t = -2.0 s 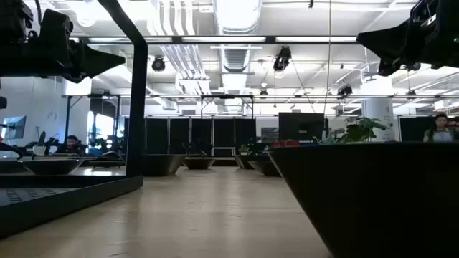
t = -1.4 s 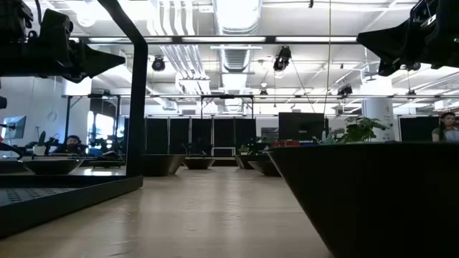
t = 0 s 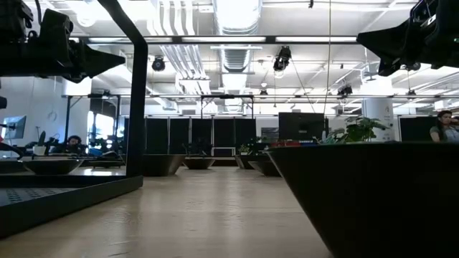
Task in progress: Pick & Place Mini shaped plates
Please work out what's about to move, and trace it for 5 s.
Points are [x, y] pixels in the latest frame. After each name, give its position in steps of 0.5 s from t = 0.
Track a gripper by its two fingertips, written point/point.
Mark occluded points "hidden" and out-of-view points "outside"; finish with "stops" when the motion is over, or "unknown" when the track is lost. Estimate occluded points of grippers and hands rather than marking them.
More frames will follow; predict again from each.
robot's left gripper: [126, 70]/[126, 70] [126, 70]/[126, 70] [126, 70]/[126, 70] [126, 70]/[126, 70] [126, 72]/[126, 72] [126, 73]/[126, 73] [125, 49]/[125, 49] [125, 58]/[125, 58] [131, 74]/[131, 74] [142, 91]/[144, 90] [137, 113]/[143, 112]

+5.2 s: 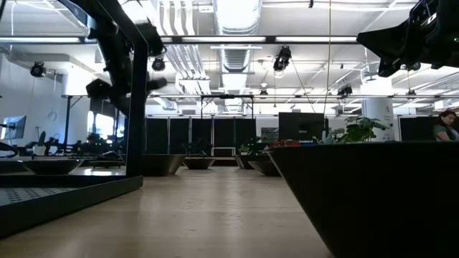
small black square dish: hidden hidden hidden hidden hidden [138, 129] [123, 102] [105, 79] [49, 57] [14, 45] hidden
robot's left gripper: [132, 124]/[138, 124] [127, 144]/[133, 144] [128, 151]/[134, 151] [127, 157]/[133, 158] [129, 157]/[129, 157] [125, 122]/[125, 122] [106, 93]/[106, 93] [87, 72]/[87, 72] [56, 56]/[56, 56] outside outside

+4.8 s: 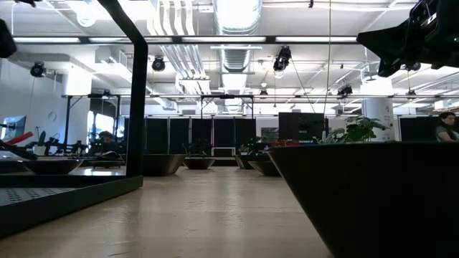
robot's left gripper: outside outside outside outside outside outside outside outside [76, 32]/[76, 27] [90, 76]/[92, 74] [87, 91]/[91, 90]
robot's right gripper: [358, 37]/[358, 37] [358, 37]/[358, 37] [358, 37]/[358, 37] [358, 37]/[358, 37] [358, 37]/[358, 38] [358, 37]/[358, 37] [358, 36]/[358, 36] [360, 28]/[360, 28] [362, 15]/[362, 15] [353, 13]/[353, 13] [333, 19]/[333, 19]

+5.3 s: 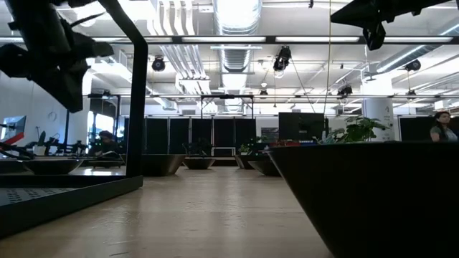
robot's left gripper: [74, 109]/[78, 109] [74, 129]/[78, 128] [75, 135]/[79, 135] [75, 135]/[79, 135] [73, 136]/[78, 136] [71, 137]/[75, 137] [72, 137]/[75, 136] [67, 144]/[74, 145] [64, 155]/[72, 157] [58, 162]/[66, 164] [50, 168]/[51, 168]

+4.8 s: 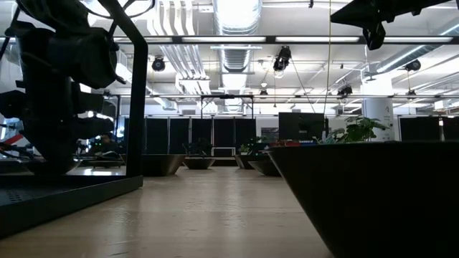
shallow black rounded dish: [50, 167] [47, 158] [42, 138] [16, 110] hidden hidden hidden hidden hidden hidden hidden
robot's left gripper: [54, 166]/[58, 167] [50, 159]/[50, 159] [77, 125]/[77, 125] [6, 87]/[6, 87] outside outside outside outside outside [79, 11]/[80, 1] [92, 5]/outside
robot's right gripper: [330, 19]/[330, 19] [330, 19]/[330, 19] [330, 19]/[330, 19] [330, 18]/[330, 19] [330, 19]/[330, 19] [330, 20]/[330, 20] [331, 24]/[331, 24] [331, 24]/[331, 24] [331, 24]/[331, 24] [334, 26]/[334, 26] [382, 84]/[382, 84]

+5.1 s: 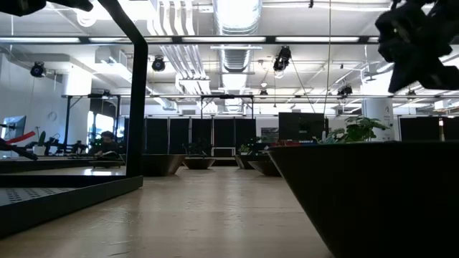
robot's left gripper: [96, 5]/outside [103, 7]/outside [103, 7]/outside [103, 7]/outside [103, 8]/[105, 0] [103, 9]/[104, 1] [103, 10]/[105, 2] [105, 12]/[107, 5] stops
robot's right gripper: [392, 95]/[392, 95] [414, 122]/[414, 122] [414, 138]/[419, 139] [418, 161]/[424, 161] [420, 174]/[424, 173] [413, 163]/[417, 163] [410, 170]/[414, 170] [410, 169]/[414, 169] [417, 173]/[421, 173] [419, 174]/[420, 174] [382, 131]/[382, 131]

